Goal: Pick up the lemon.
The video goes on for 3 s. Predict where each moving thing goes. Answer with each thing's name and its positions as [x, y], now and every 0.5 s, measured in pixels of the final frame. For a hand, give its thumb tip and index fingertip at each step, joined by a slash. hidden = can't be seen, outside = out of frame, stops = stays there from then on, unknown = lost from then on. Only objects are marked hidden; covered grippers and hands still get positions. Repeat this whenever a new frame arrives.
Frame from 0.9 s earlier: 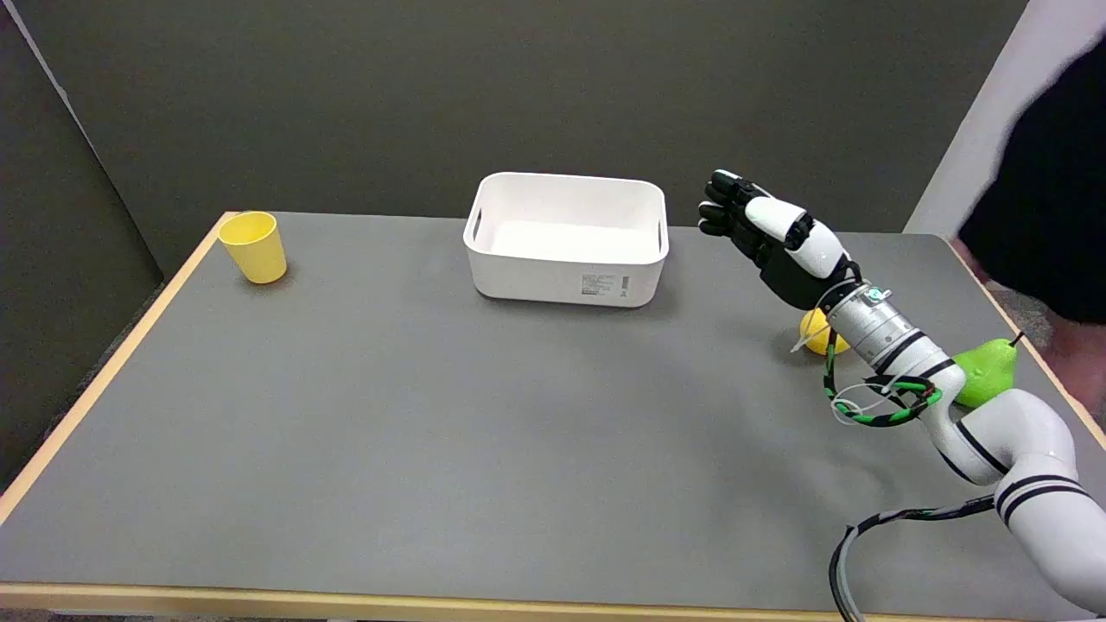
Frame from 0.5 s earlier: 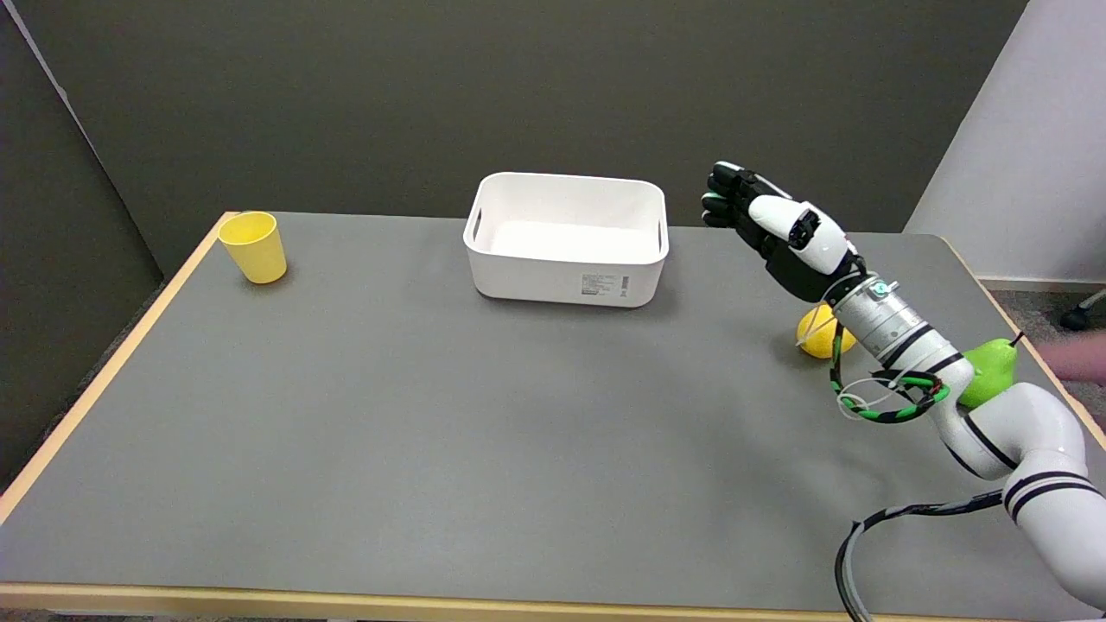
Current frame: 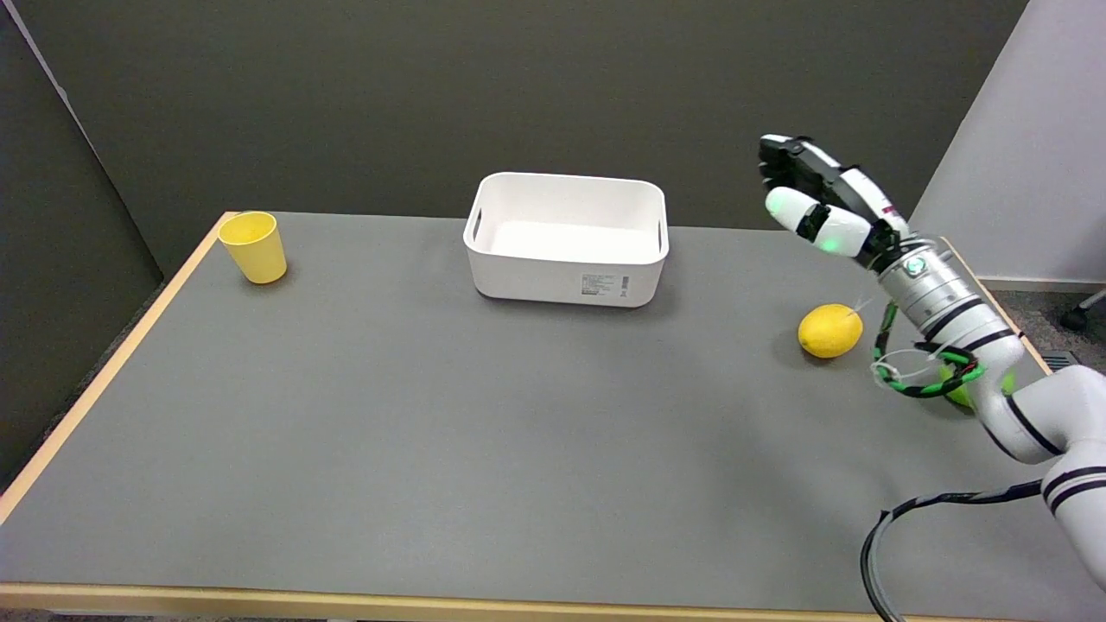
white and black robot hand: [771, 199]/[764, 140] [815, 229]/[844, 160] [834, 278]/[858, 208] [829, 308]/[846, 246] [825, 328]/[840, 272] [821, 341]/[829, 291] [805, 355]/[820, 307]

